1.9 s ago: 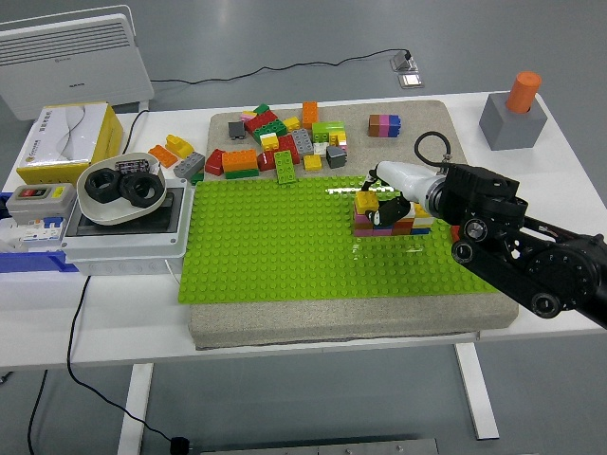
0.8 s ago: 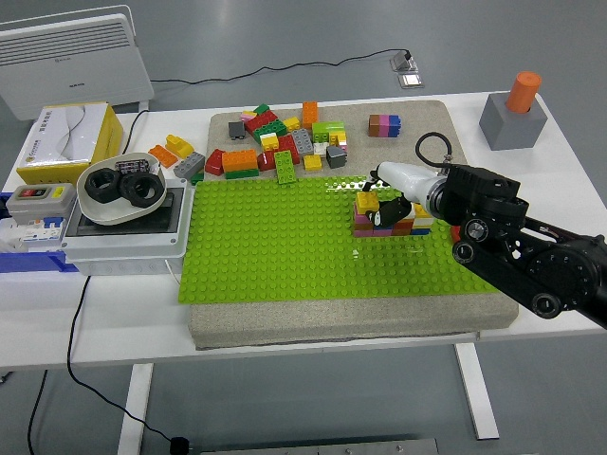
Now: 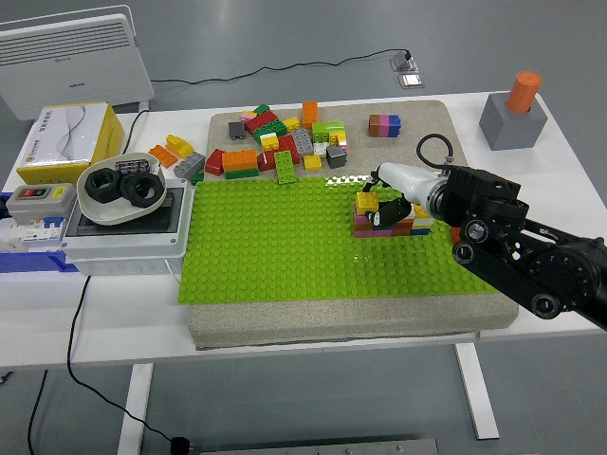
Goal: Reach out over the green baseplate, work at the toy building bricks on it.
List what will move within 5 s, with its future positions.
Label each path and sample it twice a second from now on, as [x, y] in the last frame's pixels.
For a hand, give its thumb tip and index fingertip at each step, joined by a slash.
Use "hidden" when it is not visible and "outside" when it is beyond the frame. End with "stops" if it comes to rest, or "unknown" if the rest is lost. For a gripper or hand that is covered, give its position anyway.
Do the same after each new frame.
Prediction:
white and black robot hand: [367, 214]/[364, 191] [369, 217]/[364, 190] [369, 218]/[364, 190] [368, 219]/[359, 185] [354, 204]/[367, 129] [338, 213]/[364, 170] [334, 221]/[364, 191] [336, 225]/[365, 194] stops

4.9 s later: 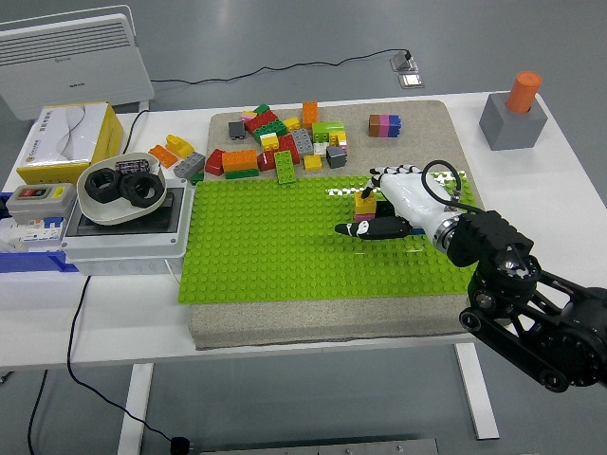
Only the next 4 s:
white and black robot hand: [336, 228]/[363, 197] [336, 232]/[362, 200] [338, 232]/[364, 201] [338, 228]/[364, 196] [337, 218]/[363, 186] [340, 191]/[364, 156] [419, 142]/[446, 105] [474, 117]/[505, 86] [488, 165]/[509, 137]

